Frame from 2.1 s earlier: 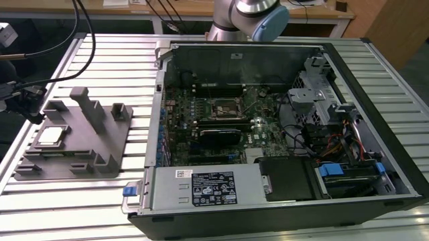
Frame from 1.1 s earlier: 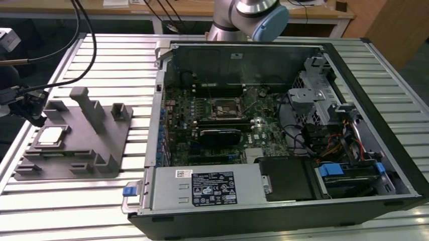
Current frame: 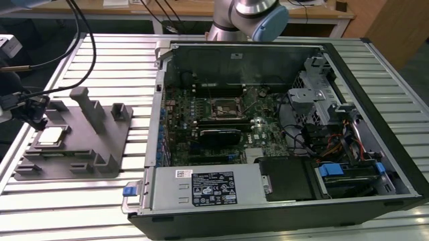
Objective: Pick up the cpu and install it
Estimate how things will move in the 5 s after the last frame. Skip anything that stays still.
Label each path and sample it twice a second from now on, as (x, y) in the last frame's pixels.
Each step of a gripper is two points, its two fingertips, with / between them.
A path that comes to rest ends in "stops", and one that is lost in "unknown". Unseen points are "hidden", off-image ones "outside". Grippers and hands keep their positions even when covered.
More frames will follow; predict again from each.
gripper: (43, 126)/(42, 126) (43, 128)/(42, 128) (44, 131)/(44, 131) (45, 132)/(44, 132) (46, 134)/(45, 134) (46, 134)/(46, 134) (47, 134)/(46, 134) (50, 134)/(42, 134) (54, 134)/(38, 134) (57, 134)/(34, 133) (58, 133)/(33, 133)

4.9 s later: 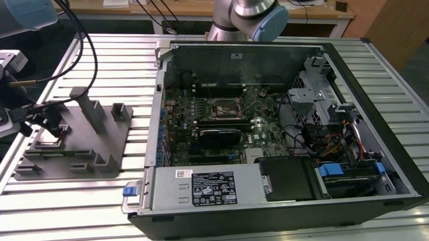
gripper: (58, 133)/(32, 133) (59, 134)/(34, 134) (60, 135)/(35, 135) (62, 135)/(36, 136) (63, 136)/(38, 136) stops

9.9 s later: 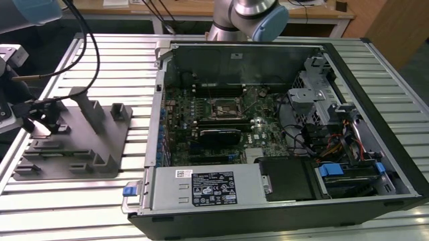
silver square CPU: (42, 130) (38, 127) (35, 123) (31, 119) (27, 116) (23, 112) (19, 108) (14, 103) (10, 98) (7, 93) (3, 88)
gripper: (55, 130)/(36, 130) (53, 127)/(33, 127) (50, 124)/(29, 123) (47, 120)/(26, 120) (43, 116)/(22, 116) (41, 113)/(19, 112) (38, 108)/(15, 108) (34, 104)/(11, 104) (30, 99)/(7, 99) (26, 95)/(3, 95) (22, 89)/outside

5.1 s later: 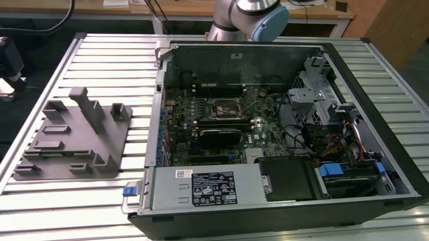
silver square CPU: (2, 86) (1, 80) (0, 77) hidden hidden (0, 72) (1, 72) (3, 71) (9, 71) (16, 71) (22, 70)
gripper: (21, 88)/outside (17, 82)/outside (13, 77)/outside (10, 72)/outside (9, 71)/outside (11, 71)/outside (16, 71)/outside (22, 71)/outside (29, 71)/(3, 72) (35, 71)/(10, 72) (42, 71)/(17, 72)

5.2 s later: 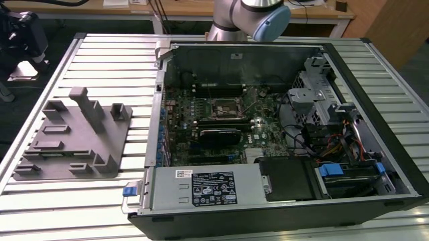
silver square CPU: (24, 70) (30, 70) (36, 70) (43, 70) (50, 70) (56, 70) (63, 70) (70, 70) (79, 69) (87, 69) (94, 69)
gripper: (44, 71)/(19, 72) (49, 71)/(24, 72) (55, 71)/(30, 72) (62, 71)/(36, 72) (68, 71)/(42, 72) (74, 71)/(49, 72) (80, 71)/(55, 72) (87, 71)/(62, 71) (94, 71)/(69, 71) (101, 71)/(76, 71) (108, 71)/(83, 71)

